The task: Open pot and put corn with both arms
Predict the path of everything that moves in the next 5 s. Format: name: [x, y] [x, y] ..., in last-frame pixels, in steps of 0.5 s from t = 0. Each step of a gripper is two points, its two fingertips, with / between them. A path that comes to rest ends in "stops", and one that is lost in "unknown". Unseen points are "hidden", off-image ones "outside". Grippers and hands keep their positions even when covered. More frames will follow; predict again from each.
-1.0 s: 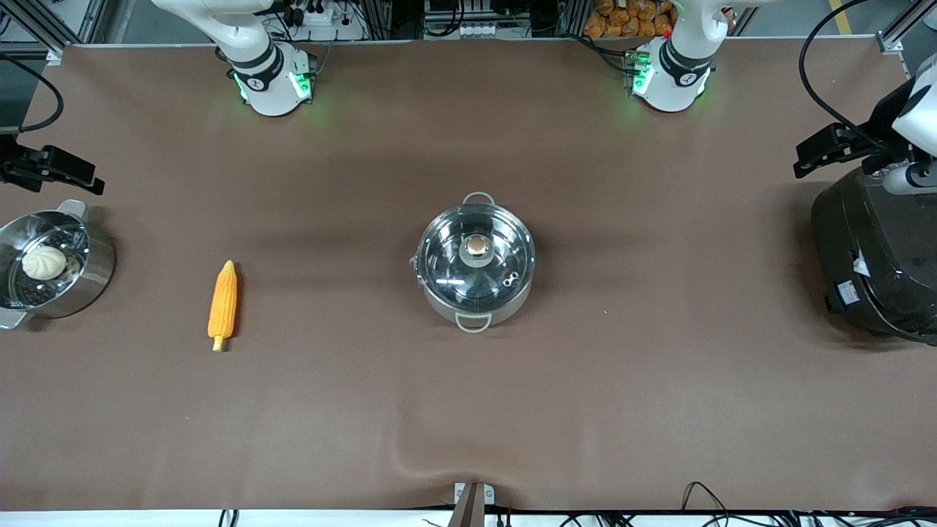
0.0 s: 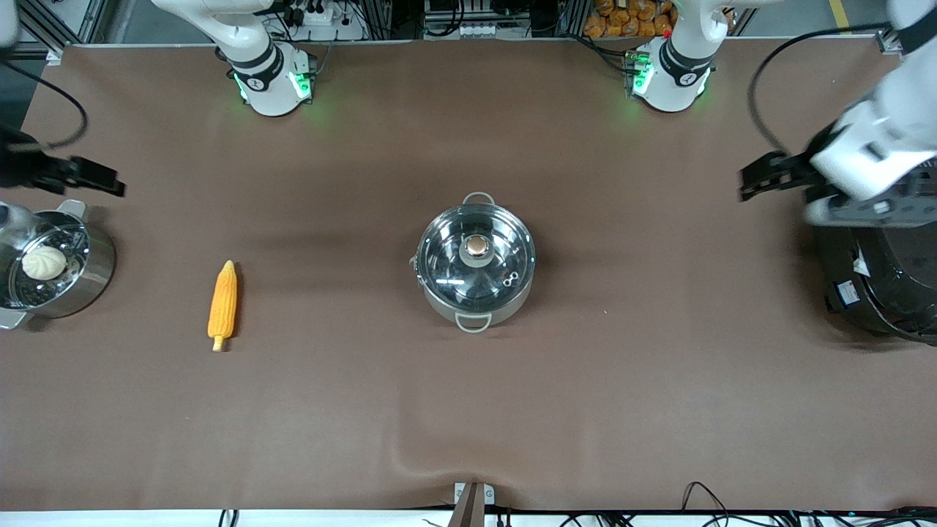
yellow corn cob: [223, 305] [223, 305] [223, 305] [223, 305] [222, 305] [220, 305] [219, 304] [217, 302] [230, 293] [263, 279] [338, 260]
glass pot lid with knob: [476, 255] [476, 255] [476, 255] [476, 255] [476, 255] [476, 255] [475, 255] [474, 255] [478, 254] [506, 252] [581, 268]
robot's left gripper: [742, 197]/[801, 199] [603, 222]/[657, 219] [482, 226]/[528, 215] [456, 239]/[499, 228] [454, 249]/[492, 240] [457, 249]/[486, 243] [459, 253]/[488, 246] [459, 259]/[487, 252] [464, 259]/[486, 254] [495, 249]/[518, 242] [594, 266]/[619, 260]
robot's right gripper: [68, 190]/[123, 192] [145, 253]/[192, 252] [192, 286]/[232, 287] [193, 302]/[232, 301] [200, 304]/[237, 303] [212, 304]/[230, 303] [213, 304]/[228, 303] [210, 301]/[226, 301] [222, 294]/[237, 293] [254, 278]/[270, 279] [331, 257]/[347, 256]

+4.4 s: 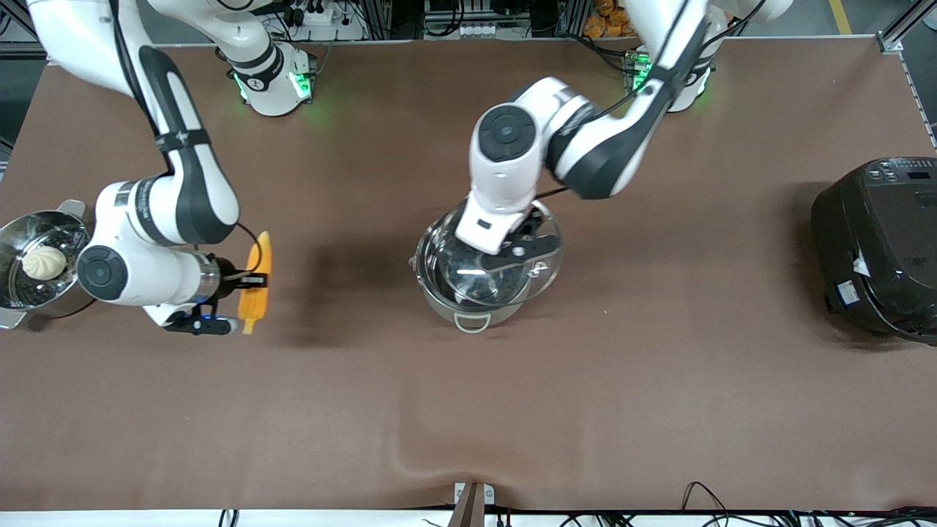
yellow corn cob: [255, 281] [330, 262] [405, 242] [453, 238] [467, 252] [469, 258] [471, 260] [479, 266] stops
glass pot lid with knob: [498, 250] [573, 266] [649, 282] [690, 291] stops
robot's left gripper: [487, 250]/[510, 243] [582, 264]/[607, 258] [684, 290]/[708, 288] [682, 293]/[704, 292] [686, 295]/[707, 293] [694, 300]/[735, 296] [766, 280]/[817, 273] [801, 225]/[861, 216] [797, 208]/[857, 200] [786, 204]/[845, 198] [784, 199]/[843, 194]
robot's right gripper: [249, 281]/[264, 281] [321, 259]/[337, 259] [417, 227]/[434, 228] [455, 231]/[471, 234] [463, 243]/[479, 246] [463, 254]/[479, 257] [460, 251]/[486, 257] [443, 256]/[482, 265] [346, 267]/[389, 271] [237, 275]/[277, 273] [126, 248]/[175, 244]

